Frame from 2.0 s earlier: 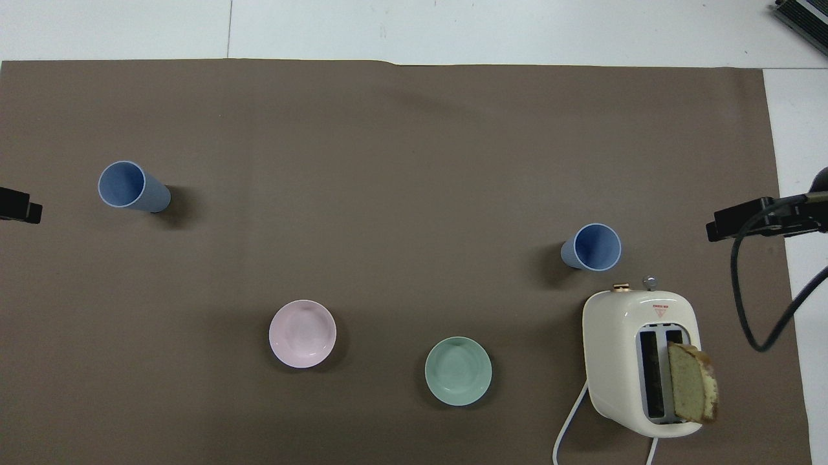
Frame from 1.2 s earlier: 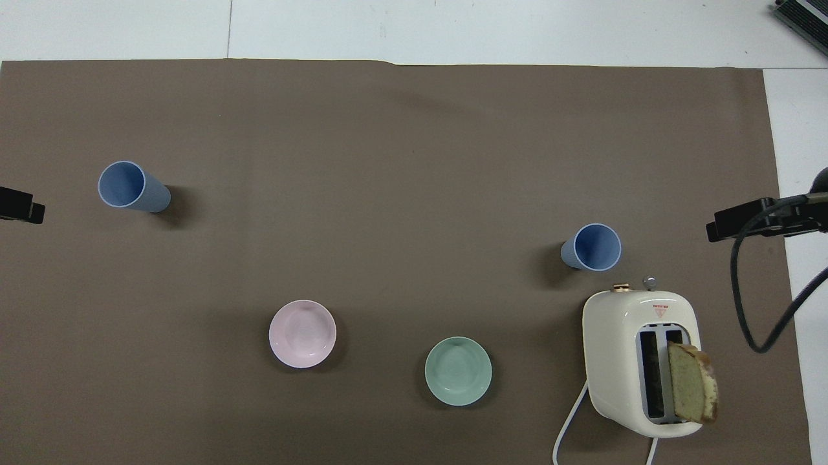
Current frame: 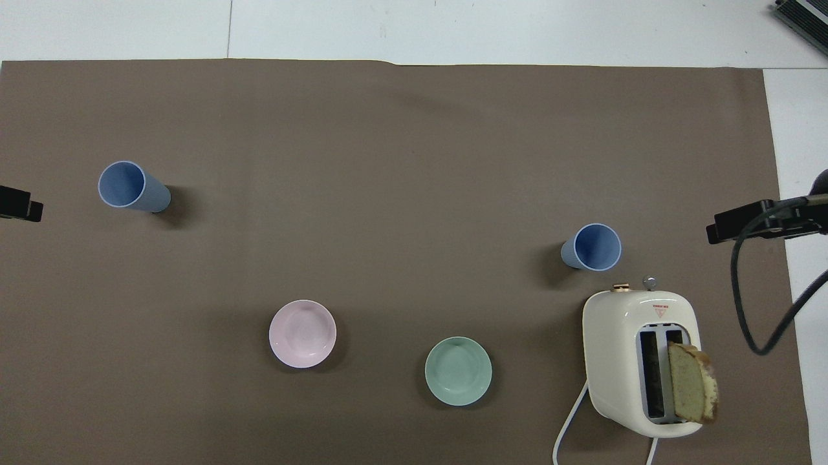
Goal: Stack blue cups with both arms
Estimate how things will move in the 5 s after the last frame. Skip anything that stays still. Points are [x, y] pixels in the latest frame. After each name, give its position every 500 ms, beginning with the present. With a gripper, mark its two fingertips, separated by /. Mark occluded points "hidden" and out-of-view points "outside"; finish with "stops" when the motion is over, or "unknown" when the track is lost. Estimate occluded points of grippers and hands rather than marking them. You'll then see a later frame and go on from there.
blue cup: [133, 186] [133, 186] [133, 186] [133, 186] [133, 186] [133, 186] [133, 186] [157, 183] [255, 196] [350, 231] [361, 242]
robot's left gripper: [31, 210]/outside [30, 208]/outside [30, 205]/outside [44, 182]/outside [77, 165]/[16, 163] [107, 176]/[61, 173] [116, 186]/[104, 185] [118, 179]/[115, 179] [235, 191]/[232, 191] [342, 235]/[340, 234] [353, 235]/[328, 234]

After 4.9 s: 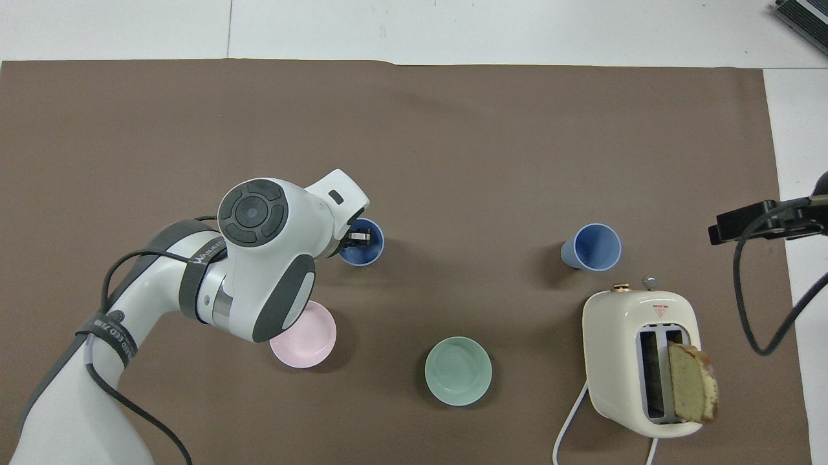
blue cup: [591, 247] [591, 247] [591, 247] [591, 247] [591, 247] [591, 247] [588, 250] [586, 248] [595, 233] [570, 219] [457, 214]
robot's left gripper: [349, 237]/[335, 237] [332, 218]/[282, 220] [178, 208]/[119, 210] [68, 197]/outside [55, 196]/outside [56, 199]/outside [57, 202]/outside stops
robot's right gripper: [785, 231]/[715, 236] [777, 225]/[708, 229] [755, 239]/[690, 243] [682, 220]/[629, 224] [639, 232]/[592, 238] [638, 241]/[592, 246] [615, 249]/[604, 251] [609, 249]/[607, 249] [619, 233]/[617, 233] [618, 218]/[616, 218] [502, 222]/[499, 221]

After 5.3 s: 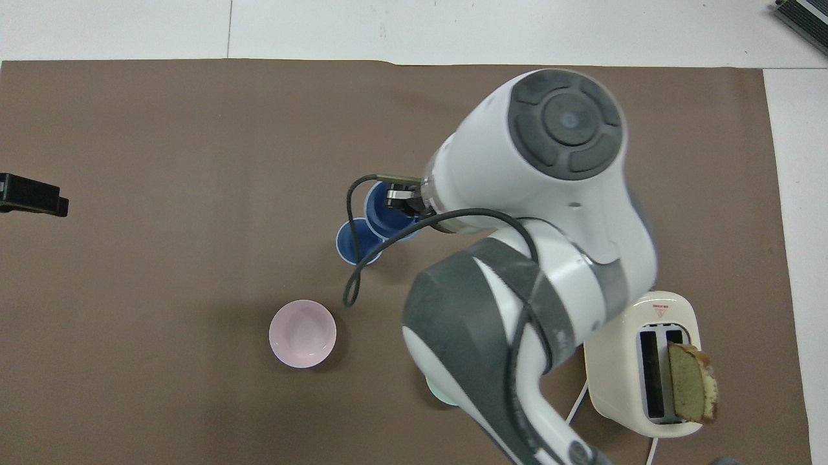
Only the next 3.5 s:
blue cup: [392, 211] [354, 227] [347, 236] [354, 239] stops
robot's right gripper: [424, 217]/[422, 216] [386, 233]/[384, 233] [375, 240]/[372, 240] [382, 244]/[369, 242] [455, 226]/[401, 219] [633, 185]/[568, 184] [765, 184]/[693, 181] [754, 181]/[686, 182]

